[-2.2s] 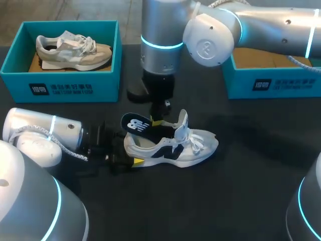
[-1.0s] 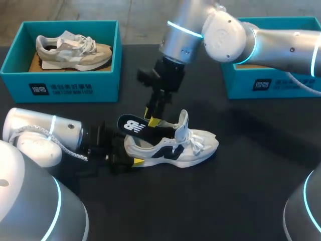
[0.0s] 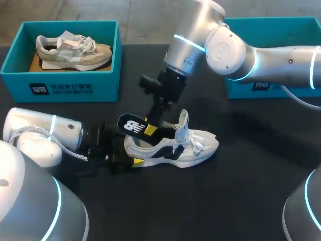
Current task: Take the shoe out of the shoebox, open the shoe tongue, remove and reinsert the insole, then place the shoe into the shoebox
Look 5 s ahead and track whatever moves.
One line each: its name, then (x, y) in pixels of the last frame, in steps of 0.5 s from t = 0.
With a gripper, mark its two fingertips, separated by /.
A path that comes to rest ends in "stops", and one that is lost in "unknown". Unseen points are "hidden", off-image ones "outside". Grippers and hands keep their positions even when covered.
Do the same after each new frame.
black insole with blue underside: (159, 135) (153, 124) (147, 112) (147, 106) (147, 106) (139, 81) (141, 65) (141, 58) (143, 60) (146, 59) (154, 64)
robot's right gripper: (148, 134)/(146, 131) (143, 124)/(143, 123) (133, 101)/(133, 101) (134, 95)/(134, 95) (134, 95)/(134, 95) (127, 71)/(127, 70) (132, 53)/(132, 52) (134, 44)/(134, 44) (136, 48)/(136, 48) (139, 40)/(138, 40) (147, 42)/(147, 42)

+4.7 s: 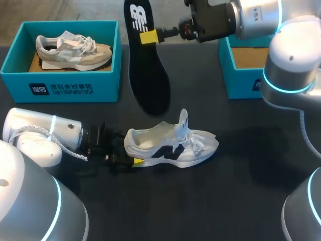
black insole with blue underside: (147, 58) (159, 68) (174, 79) (185, 91) (190, 100) (191, 105) stops
robot's left gripper: (142, 142)/(143, 161) (142, 142)/(143, 161) (142, 142)/(143, 161) (142, 142)/(143, 161) (142, 142)/(143, 161) (142, 142)/(143, 161) (142, 142)/(143, 161) (138, 140)/(137, 161) (130, 137)/(128, 157) (123, 131)/(119, 150) (125, 124)/(121, 144)
robot's right gripper: (141, 40)/(141, 40) (152, 47)/(152, 47) (168, 57)/(168, 57) (180, 71)/(180, 71) (182, 81)/(182, 81) (185, 84)/(185, 84) stops

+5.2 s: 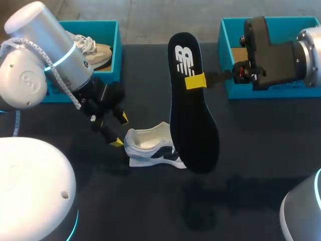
robot's left gripper: (125, 124)/(121, 144) (126, 123)/(124, 143) (132, 125)/(131, 146) (132, 124)/(132, 145) (133, 123)/(134, 144) (137, 119)/(137, 140) (149, 114)/(150, 133) (163, 121)/(165, 140) (161, 126)/(163, 143) (163, 135)/(163, 138) (158, 133)/(158, 134)

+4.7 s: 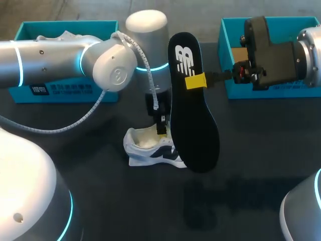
white sneaker with black logo: (170, 146) (163, 139) (157, 133) (150, 126) (153, 126) (159, 131) (167, 136) (169, 142) (169, 145) stops
robot's left gripper: (163, 137)/(163, 137) (157, 130)/(157, 130) (155, 120)/(154, 120) (155, 118)/(154, 118) (157, 119)/(156, 119) (172, 121)/(171, 121) (176, 128)/(175, 128) (174, 135)/(173, 135) (186, 130)/(172, 128) (196, 110)/(169, 108) (194, 92)/(165, 93)

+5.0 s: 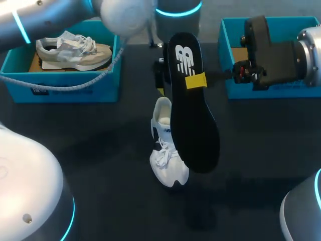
black insole with blue underside: (192, 106) (211, 88) (215, 66) (212, 58) (209, 62) (209, 63) (206, 62) (199, 58) (188, 57) (178, 58) (170, 60)
robot's left gripper: (194, 92)/(165, 93) (181, 73)/(153, 77) (165, 59)/(138, 66) (144, 54)/(121, 66) (125, 53)/(108, 69) (124, 56)/(108, 72) (132, 48)/(120, 68) (142, 46)/(133, 69) (148, 47)/(145, 71) (157, 46)/(157, 70) (165, 44)/(166, 68)
robot's right gripper: (186, 84)/(186, 84) (206, 63)/(206, 63) (213, 40)/(213, 40) (206, 32)/(206, 32) (203, 38)/(203, 39) (203, 39)/(203, 40) (203, 37)/(203, 37) (196, 33)/(196, 34) (184, 34)/(184, 35) (171, 35)/(171, 36) (164, 38)/(165, 39)

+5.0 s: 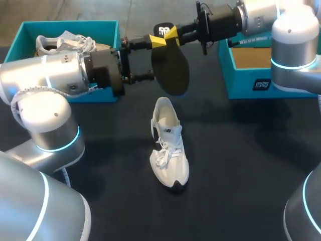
black insole with blue underside: (170, 60) (168, 61) (168, 62) (169, 62) (168, 60) (164, 64) (162, 67) (161, 67) (161, 66) (156, 64) (154, 65)
robot's left gripper: (165, 44)/(166, 68) (170, 52)/(170, 62) (170, 58)/(170, 60) (167, 54)/(167, 65) (167, 60)/(167, 62) (163, 63)/(163, 64) (159, 62)/(160, 64) (160, 63)/(161, 65) (160, 62)/(160, 64) (156, 60)/(156, 62) (152, 63)/(152, 65)
robot's right gripper: (164, 38)/(165, 39) (163, 40)/(163, 41) (163, 41)/(163, 42) (164, 41)/(164, 41) (162, 40)/(163, 44) (170, 36)/(175, 57) (185, 48)/(190, 71) (191, 52)/(195, 74) stops

